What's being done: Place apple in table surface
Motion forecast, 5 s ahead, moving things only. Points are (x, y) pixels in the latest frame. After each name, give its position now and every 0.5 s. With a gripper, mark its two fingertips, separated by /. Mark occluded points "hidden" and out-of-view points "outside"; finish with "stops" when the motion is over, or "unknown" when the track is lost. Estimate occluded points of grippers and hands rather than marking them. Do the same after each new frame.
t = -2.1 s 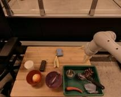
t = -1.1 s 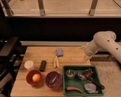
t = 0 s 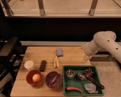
robot's right gripper: (84, 63)/(79, 50) (83, 60)/(78, 48) (73, 62)/(66, 51) (61, 68)/(52, 57) (58, 70)/(50, 59) (55, 71)/(47, 61) (45, 75)/(37, 66) (39, 81)/(30, 72) (39, 81)/(31, 72) (38, 79)/(32, 69) (37, 80)/(32, 71)

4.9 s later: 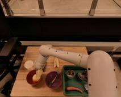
orange-red apple: (37, 78) (37, 78) (36, 77) (36, 77) (35, 77) (35, 76) (35, 74) (39, 64) (41, 61) (48, 59) (55, 57)
robot's right gripper: (38, 80)/(32, 70) (38, 81)/(32, 72) (39, 81)/(34, 73) (38, 81)/(33, 74) (35, 78)/(34, 77) (35, 76)/(35, 75) (35, 73)/(35, 73) (40, 64)/(40, 63) (42, 61)/(42, 60) (45, 59)/(45, 58) (56, 57)/(56, 56)

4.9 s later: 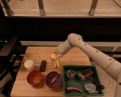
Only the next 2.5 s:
orange-red apple: (54, 57) (58, 57) (60, 57) (66, 56) (67, 57) (68, 58)
robot's right gripper: (54, 57)/(54, 56) (59, 57)/(59, 56) (60, 56)/(60, 56) (66, 56)/(66, 55) (67, 60)/(67, 54) (68, 62)/(69, 53)

